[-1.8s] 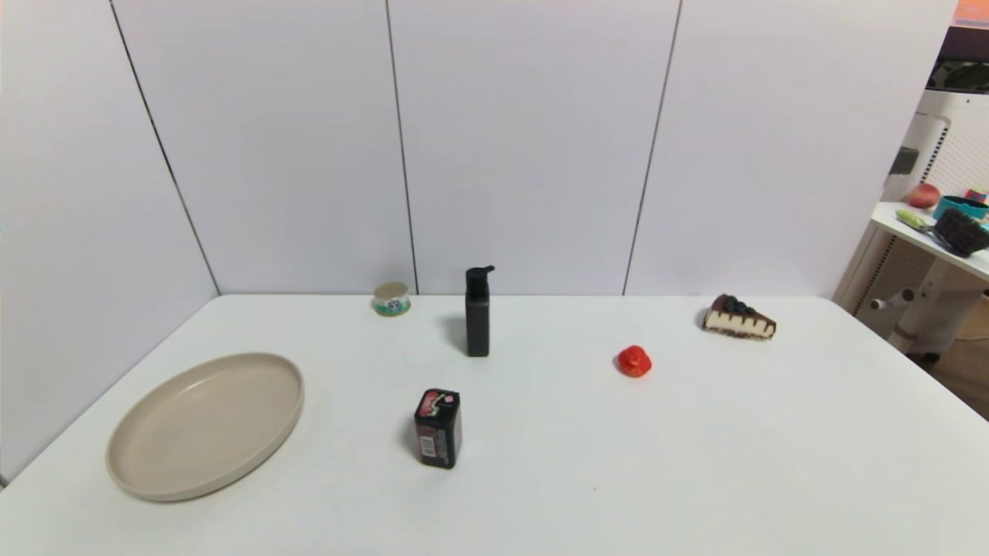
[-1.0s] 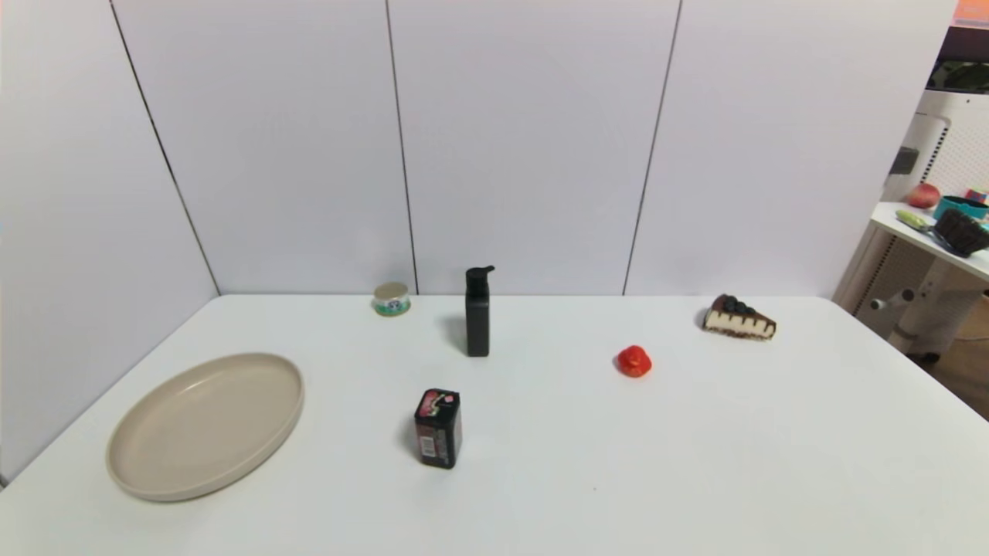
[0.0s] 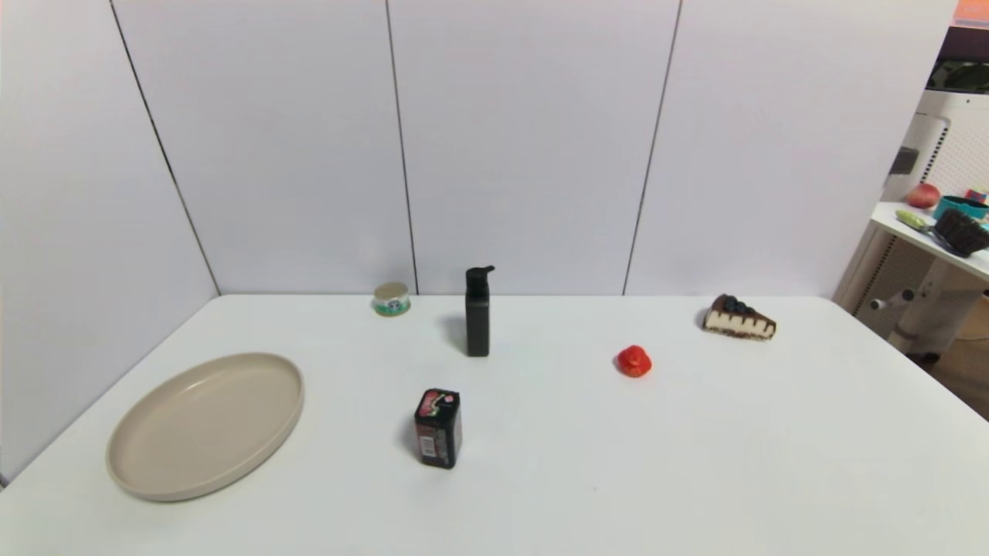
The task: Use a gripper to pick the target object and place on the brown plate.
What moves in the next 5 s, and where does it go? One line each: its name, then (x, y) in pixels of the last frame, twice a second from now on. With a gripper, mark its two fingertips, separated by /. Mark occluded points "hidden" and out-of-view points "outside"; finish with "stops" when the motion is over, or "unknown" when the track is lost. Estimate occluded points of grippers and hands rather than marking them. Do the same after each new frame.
robot's left gripper: outside outside/(48, 319) (207, 228)/(277, 294) (327, 224)/(389, 274) (409, 244)/(475, 269) (420, 281)/(491, 287) (439, 296)/(504, 301) (445, 303)/(507, 304) (447, 309)/(507, 305) (451, 316)/(510, 313) (458, 309)/(509, 306)

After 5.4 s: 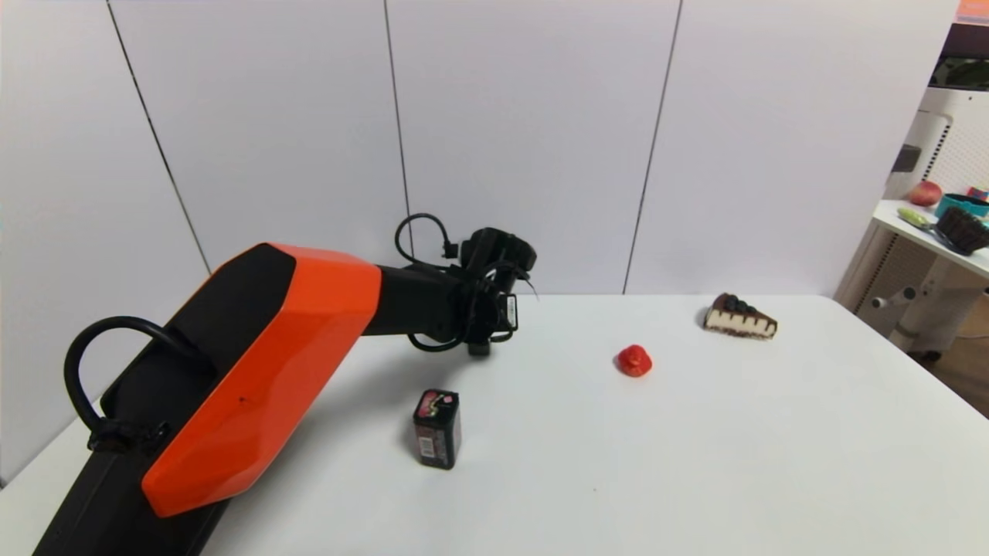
black pump bottle: (479, 314) (480, 295) (387, 277) (248, 260) (179, 314) (199, 350) (214, 381) stops
robot's left gripper: (471, 310)/(494, 309) (474, 301)/(494, 300) (438, 239)/(461, 239) (240, 224)/(272, 225) (168, 318)/(203, 316) (193, 348)/(223, 345) (203, 364)/(238, 359) (182, 352)/(247, 345) (76, 240)/(175, 236) outside/(70, 401) outside

